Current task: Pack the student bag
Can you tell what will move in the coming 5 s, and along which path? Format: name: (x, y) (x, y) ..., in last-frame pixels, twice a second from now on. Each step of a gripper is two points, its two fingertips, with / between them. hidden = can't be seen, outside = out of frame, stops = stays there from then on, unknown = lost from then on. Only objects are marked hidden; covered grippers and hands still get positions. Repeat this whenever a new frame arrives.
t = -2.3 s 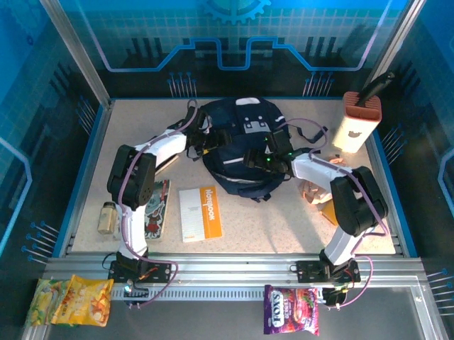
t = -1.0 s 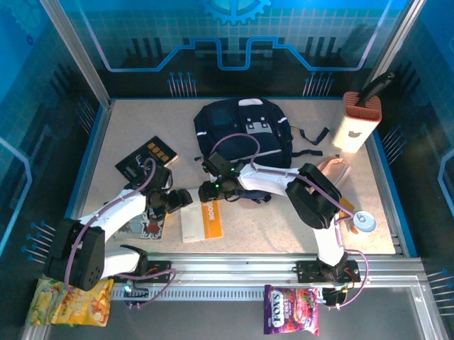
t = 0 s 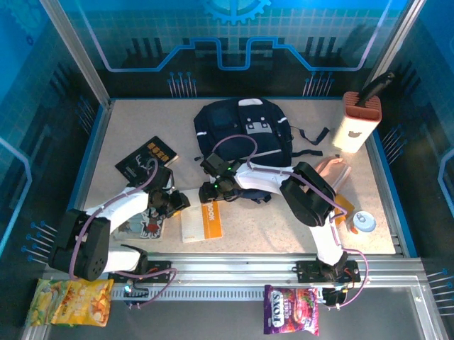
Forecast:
white and orange notebook: (200, 213) (200, 213) (204, 210) (202, 210) (198, 184) (196, 153) (205, 133) (209, 130) (231, 133) (254, 137) (283, 145)
robot's left gripper: (180, 211)/(187, 207) (180, 212)/(188, 207) (187, 205)/(193, 201) (191, 205)/(194, 202) (186, 191)/(186, 190) (187, 147)/(187, 146) (195, 129)/(195, 129) (197, 129)/(197, 128) (196, 141)/(198, 129) (217, 150)/(236, 143) (244, 155)/(261, 167)
robot's right gripper: (205, 200)/(216, 198) (205, 200)/(217, 199) (205, 200)/(216, 199) (205, 200)/(216, 199) (207, 183)/(222, 182) (230, 156)/(245, 164) (227, 138)/(233, 154) (221, 137)/(223, 147) (228, 144)/(229, 144) (277, 146)/(277, 146) (308, 158)/(308, 158)

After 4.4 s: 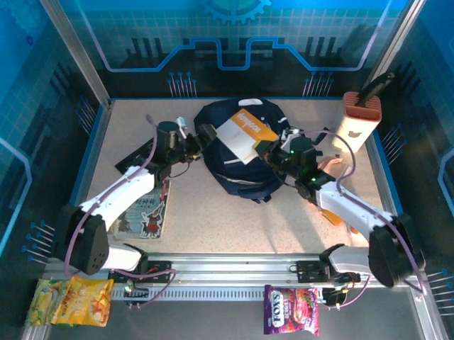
white and orange notebook: (246, 135) (276, 143) (305, 150) (319, 155) (325, 163) (306, 164) (279, 158) (260, 149) (254, 143) (253, 142) hidden
robot's left gripper: (201, 147)/(215, 133) (233, 151)/(254, 156) (251, 159)/(263, 172) (255, 165)/(258, 169) (257, 154)/(257, 154) (256, 139)/(257, 139) (258, 136)/(259, 137) (260, 132)/(261, 132) (260, 129)/(260, 130) (258, 128)/(258, 128) (255, 144)/(263, 149)
robot's right gripper: (255, 145)/(255, 146) (298, 154)/(298, 154) (313, 161)/(313, 161) (319, 164)/(319, 164) (328, 173)/(328, 173) (309, 172)/(309, 172) (287, 168)/(287, 169) (273, 164)/(273, 164) (254, 149)/(259, 158) (265, 160)/(272, 173) (297, 154)/(314, 168)

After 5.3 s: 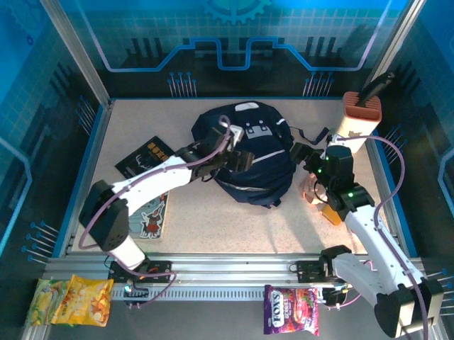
teal illustrated book: (142, 209) (142, 209) (158, 207) (177, 205) (192, 204) (192, 204) (192, 204) (192, 204) (193, 204) (194, 195) (197, 168)
robot's left gripper: (228, 151)/(248, 158) (164, 191)/(188, 184) (160, 208)/(184, 200) (192, 200)/(212, 192) (200, 194)/(221, 184) (160, 200)/(179, 185) (163, 208)/(177, 195) (167, 210)/(179, 199) (171, 209)/(182, 199) (179, 199)/(183, 194) (169, 183)/(169, 182)
robot's right gripper: (298, 146)/(320, 156) (284, 147)/(305, 156) (280, 148)/(300, 157) (281, 148)/(301, 157) (275, 148)/(295, 156) (214, 173)/(232, 171) (200, 193)/(213, 190) (202, 198)/(214, 195) (202, 198)/(215, 195) (203, 197)/(214, 194) (207, 182)/(223, 180)

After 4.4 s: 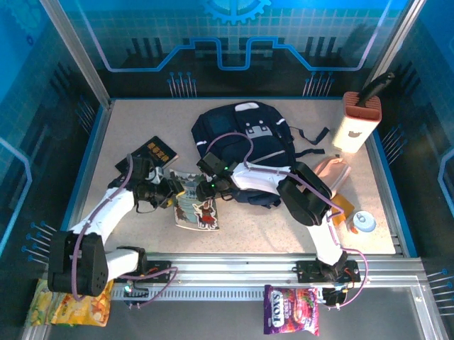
teal illustrated book: (194, 200) (197, 173) (200, 147) (205, 126) (214, 116) (225, 115) (257, 126) (305, 137) (321, 144) (324, 148) (329, 155)
robot's left gripper: (178, 198)/(184, 192) (175, 195)/(176, 195) (167, 156)/(168, 155) (196, 128)/(197, 127) (204, 117)/(204, 117) (206, 118)/(206, 117) (207, 138)/(220, 129) (243, 152)/(262, 160) (258, 164)/(268, 173) (258, 168)/(264, 173) (262, 162)/(262, 162)
robot's right gripper: (203, 198)/(215, 195) (204, 196)/(217, 193) (219, 155)/(234, 157) (230, 136)/(239, 146) (234, 129)/(239, 143) (231, 128)/(232, 132) (262, 136)/(262, 137) (311, 147)/(312, 148) (325, 157)/(326, 157) (325, 159)/(325, 160) (331, 165)/(332, 166)

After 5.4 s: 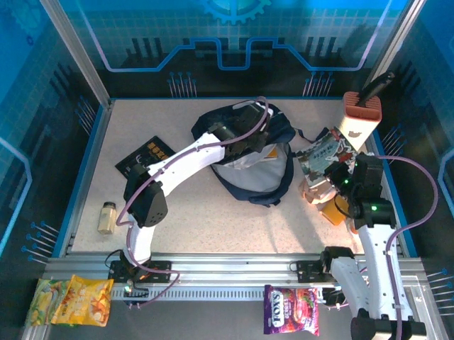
teal illustrated book: (327, 157) (289, 149) (257, 144) (252, 144) hidden hidden hidden hidden hidden hidden hidden
navy blue backpack: (245, 151) (245, 150) (240, 151) (238, 151) (237, 152) (237, 153) (236, 154) (239, 154) (243, 154) (248, 152) (249, 152)
robot's left gripper: (257, 134)/(257, 134) (259, 132)/(260, 132) (254, 125)/(255, 125) (248, 124)/(249, 124) (250, 125)/(251, 125) (250, 125)/(250, 125) (245, 137)/(254, 139) (201, 172)/(220, 167) (202, 168)/(221, 160) (216, 140)/(235, 134) (161, 156)/(181, 144)
robot's right gripper: (330, 168)/(330, 168) (295, 159)/(296, 160) (271, 154)/(271, 155) (260, 150)/(261, 151) (254, 150)/(254, 151) (251, 146)/(258, 156) (290, 148)/(300, 161) (268, 146)/(285, 153) (257, 158)/(275, 162) (261, 164)/(278, 171) (264, 150)/(283, 156)

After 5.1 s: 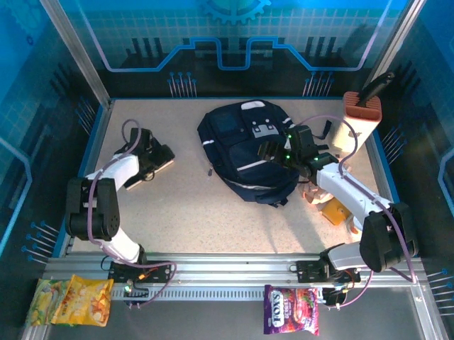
black book with orange title: (142, 163) (152, 168) (161, 173) (174, 178) (187, 183) (186, 183) (187, 183) (190, 183) (191, 181) (188, 177) (181, 150)
robot's left gripper: (150, 170)/(169, 157) (141, 173)/(160, 159) (156, 175)/(174, 161) (201, 187)/(219, 175) (166, 179)/(183, 164) (160, 190)/(178, 177) (166, 193)/(181, 181) (173, 191)/(183, 180) (181, 188)/(185, 181) (179, 185)/(181, 183) (174, 151)/(175, 148)
robot's right gripper: (263, 151)/(282, 157) (261, 151)/(279, 158) (260, 152)/(279, 159) (255, 155)/(273, 161) (224, 168)/(240, 170) (196, 182)/(208, 181) (195, 187)/(206, 187) (199, 184)/(210, 184) (200, 184)/(210, 184) (202, 180)/(216, 180) (215, 152)/(229, 159)

